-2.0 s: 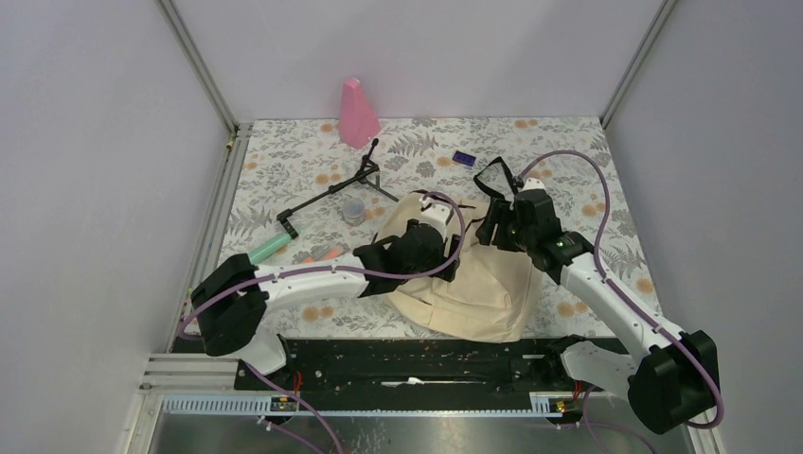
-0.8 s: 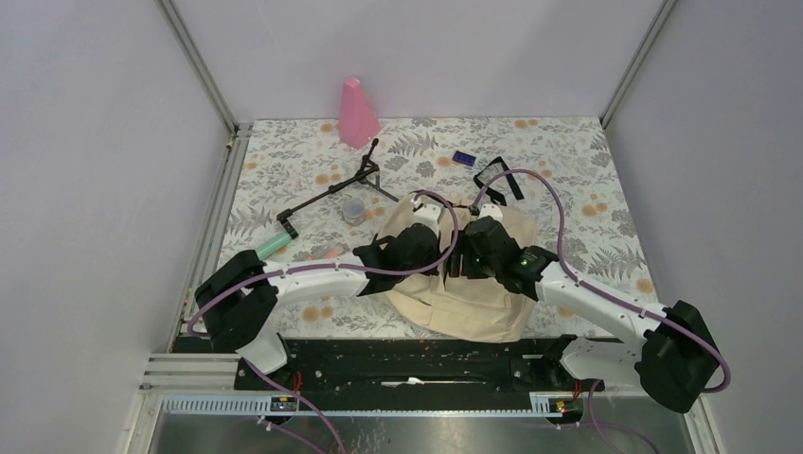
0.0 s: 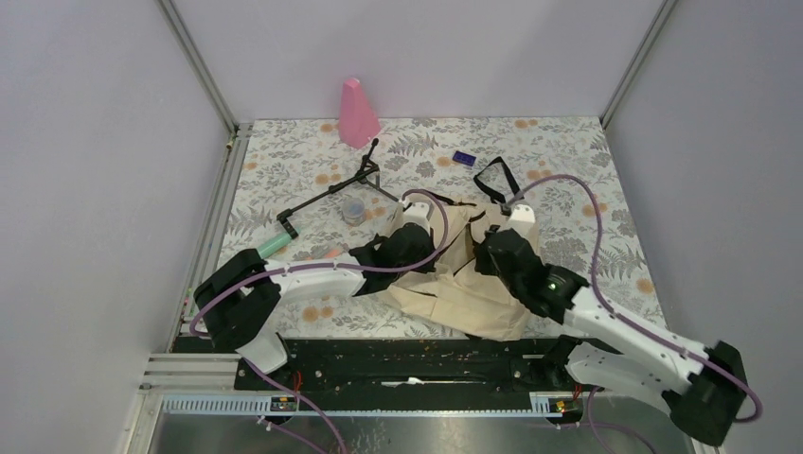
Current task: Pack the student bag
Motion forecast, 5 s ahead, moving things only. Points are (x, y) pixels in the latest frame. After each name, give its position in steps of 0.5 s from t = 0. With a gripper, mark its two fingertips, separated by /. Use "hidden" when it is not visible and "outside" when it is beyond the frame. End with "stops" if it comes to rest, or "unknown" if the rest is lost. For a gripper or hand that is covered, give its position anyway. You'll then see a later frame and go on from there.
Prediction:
beige backpack: (462, 267) (465, 266) (481, 254) (496, 242) (503, 241) (504, 244) stops
blue highlighter: hidden hidden hidden hidden hidden hidden hidden hidden (479, 261) (497, 249) (514, 233)
robot's left gripper: (436, 253)/(436, 253) (419, 239)/(445, 244) (378, 213)/(412, 216) (384, 234)/(417, 234) (396, 222)/(420, 223) (399, 224)/(415, 225) (404, 224)/(408, 224) (411, 223)/(416, 225) (458, 269)/(461, 272) (487, 259)/(490, 262) (517, 236)/(521, 237)
robot's right gripper: (477, 248)/(477, 248) (495, 233)/(495, 233) (519, 180)/(519, 180) (525, 184)/(525, 184) (532, 210)/(532, 210) (530, 218)/(530, 218) (531, 220)/(531, 220) (534, 223)/(534, 223) (534, 228)/(534, 228) (533, 232)/(533, 232) (532, 235)/(532, 235)

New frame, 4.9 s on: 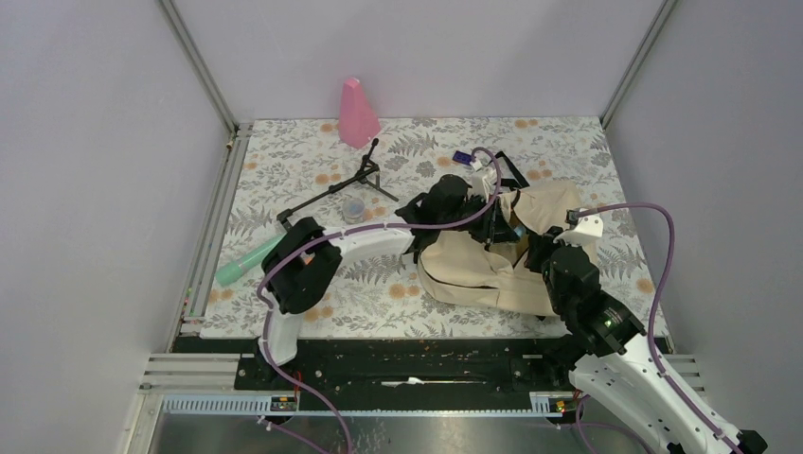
blue highlighter: (514, 233) hidden (517, 253) stops
robot's left gripper: (514, 236)/(518, 238) (508, 242)/(527, 249) (472, 239)/(493, 252) (388, 245)/(418, 255) (335, 261)/(367, 262) (330, 263)/(361, 264) (334, 262)/(362, 263) (338, 269)/(360, 268) (343, 268)/(355, 267) (351, 265)/(357, 264) (406, 272)/(412, 274)

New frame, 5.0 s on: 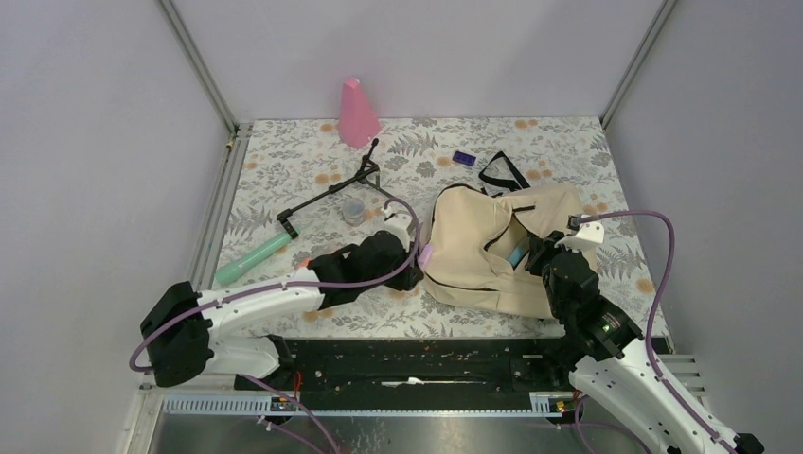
pink highlighter: (420, 263) (497, 254) (516, 251) hidden hidden (518, 256) stops
robot's left gripper: (415, 272)/(421, 274) (495, 266)/(500, 268) (515, 247)/(520, 249) (520, 241)/(525, 243) (512, 240)/(526, 245) (470, 228)/(488, 237) (378, 229)/(407, 235) (313, 256)/(347, 249) (311, 264)/(344, 254) stops

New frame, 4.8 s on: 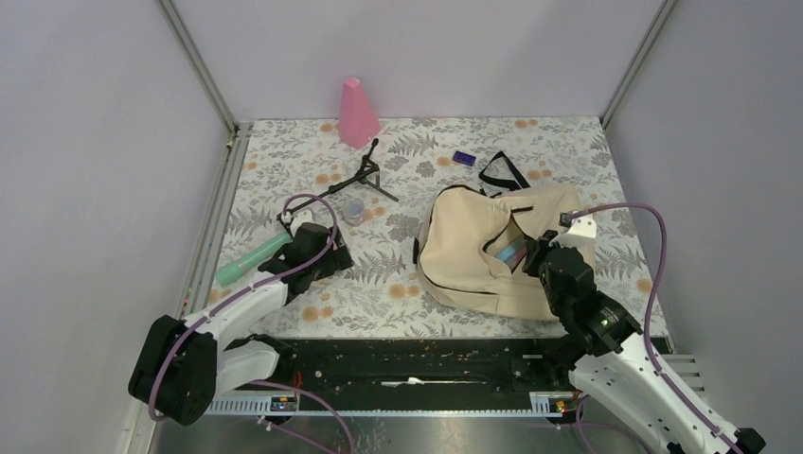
yellow highlighter with peach cap: hidden (331, 265) (332, 264) (346, 263) (356, 260) hidden (378, 278) (419, 270) (496, 274) (508, 256) (510, 249)
robot's left gripper: (316, 269)/(348, 257) (320, 274)/(346, 264) (327, 270)/(345, 263) (342, 269)/(355, 265) (351, 265)/(363, 263) (368, 270)/(375, 270) (371, 288)/(378, 287) (412, 275)/(418, 277) (491, 282)/(496, 284) (506, 260)/(512, 262) (513, 250)/(519, 251)

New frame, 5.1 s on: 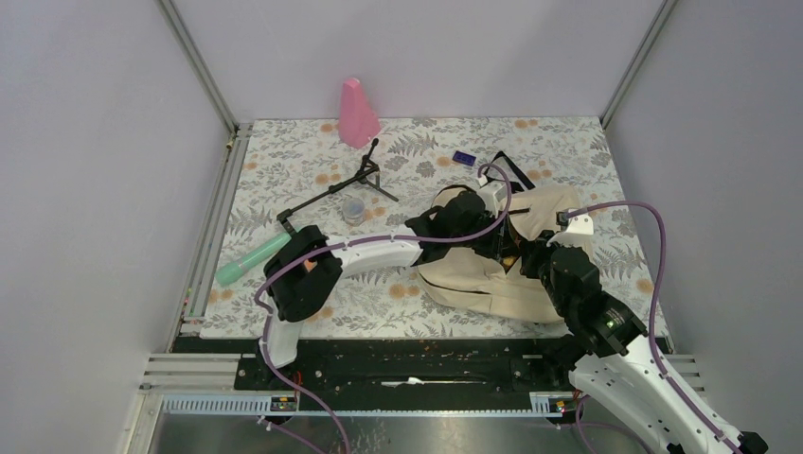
grey marker with orange tip: (319, 258) (319, 258) hidden hidden (319, 258) (319, 258) (319, 258) (326, 258) (338, 264) (351, 272) (363, 279)
robot's left gripper: (513, 250)/(519, 251) (503, 250)/(519, 256) (465, 240)/(488, 252) (392, 232)/(424, 239) (309, 241)/(341, 230) (298, 260)/(327, 243) (306, 262)/(334, 246) (321, 263)/(343, 252) (330, 262)/(346, 256) (338, 261)/(344, 259) (367, 283)/(373, 283)

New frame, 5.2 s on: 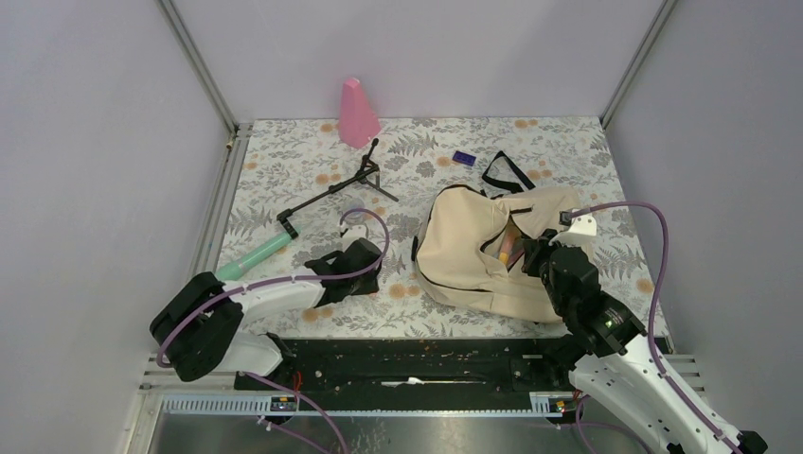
grey marker with orange tip: (365, 280) hidden hidden (418, 276) (458, 273) (503, 267) (501, 259) (503, 249) (507, 238) hidden (509, 250)
robot's left gripper: (368, 284)/(376, 283) (367, 284)/(380, 283) (369, 284)/(376, 284) (383, 283)/(390, 284) (469, 277)/(475, 281) (492, 276)/(498, 280) (490, 266)/(495, 270) (502, 252)/(508, 254) (518, 244)/(524, 246) (506, 242)/(522, 248) (459, 214)/(487, 228)

